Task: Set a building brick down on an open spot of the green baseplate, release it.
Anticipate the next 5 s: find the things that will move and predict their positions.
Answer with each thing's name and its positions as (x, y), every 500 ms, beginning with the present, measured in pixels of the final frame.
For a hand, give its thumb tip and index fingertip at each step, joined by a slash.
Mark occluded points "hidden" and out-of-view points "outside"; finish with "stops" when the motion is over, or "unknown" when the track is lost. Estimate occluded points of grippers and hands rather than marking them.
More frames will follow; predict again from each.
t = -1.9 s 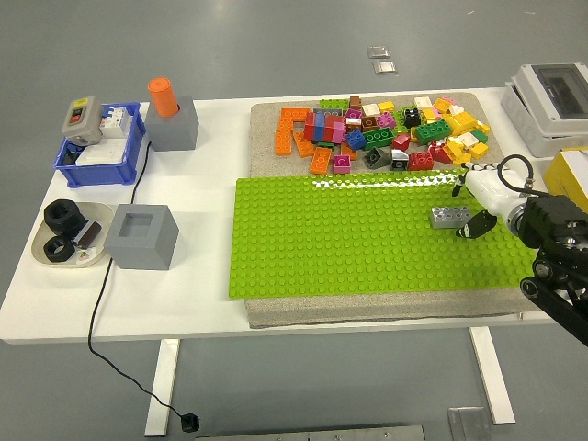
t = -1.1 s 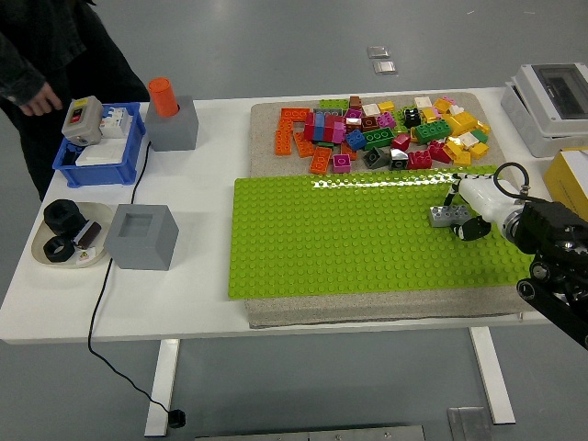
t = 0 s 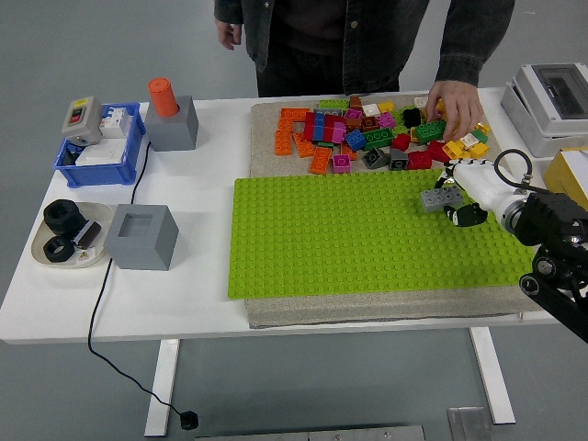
gray building brick: (441, 198) (400, 209) (396, 218) (395, 220) stops
dark green building brick: (432, 131) (476, 191) (485, 213) stops
white robot hand: (447, 209)/(436, 188) (404, 221)/(396, 198) (400, 229)/(391, 208) (398, 231)/(391, 209) (396, 232)/(389, 211) (393, 233)/(388, 211) (390, 234)/(389, 210) (393, 234)/(392, 210) (400, 236)/(400, 210) (382, 232)/(384, 205) (380, 232)/(386, 213)
human hand on the left: (238, 43)/(231, 49) (286, 17)/(283, 21) (275, 9)/(272, 12) outside outside outside outside outside outside outside outside
human hand on the right: (429, 120)/(446, 140) (477, 180)/(486, 202) (511, 139)/(533, 150) (305, 60)/(313, 67) outside outside outside outside outside outside outside

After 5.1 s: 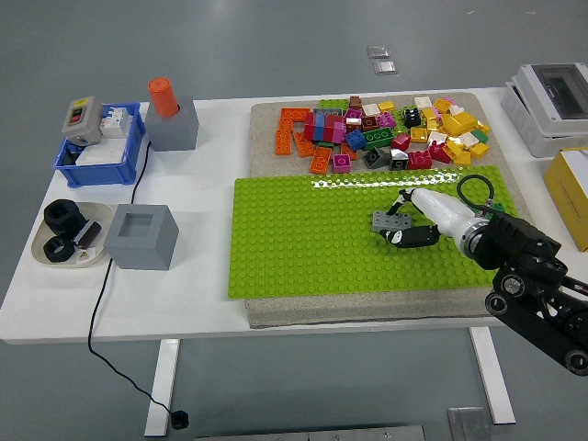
white robot hand: (380, 232)/(388, 215) (389, 235)/(398, 218) (389, 233)/(397, 217) (390, 232)/(397, 213) (395, 232)/(401, 213) (401, 232)/(408, 214) (403, 232)/(410, 215) (395, 225)/(402, 208) (387, 231)/(395, 214) (387, 235)/(394, 218) (386, 238)/(392, 220)

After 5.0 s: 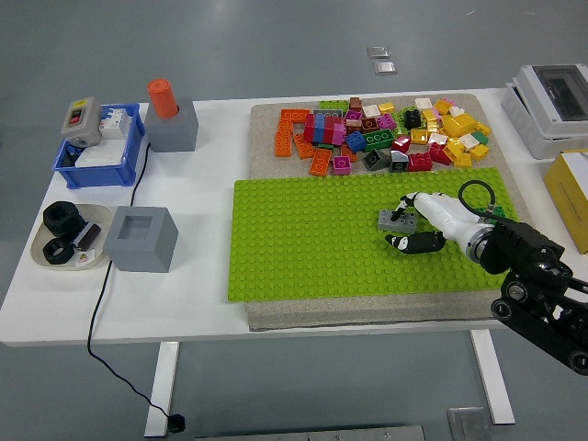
white robot hand: (386, 238)/(392, 220) (385, 239)/(391, 220) (384, 241)/(391, 223) (383, 241)/(391, 224) (382, 237)/(390, 221) (382, 234)/(390, 219) (381, 230)/(388, 217) (384, 230)/(391, 217) (388, 232)/(394, 219) (389, 233)/(394, 221) (400, 199)/(405, 186)

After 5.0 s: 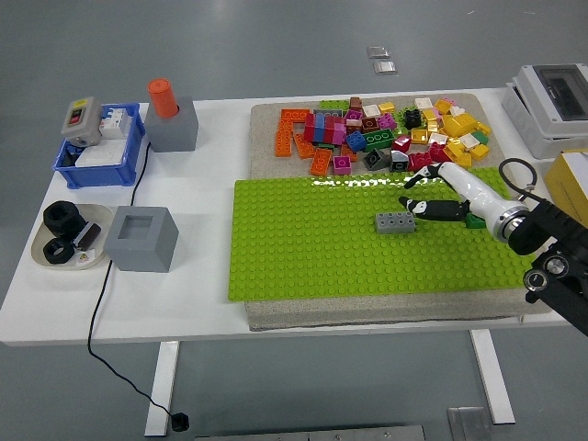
white robot hand: (400, 199)/(405, 186) (498, 174)/(510, 145) (511, 185)/(502, 147) (498, 216)/(489, 184) (494, 221)/(486, 189) (493, 226)/(486, 195) stops

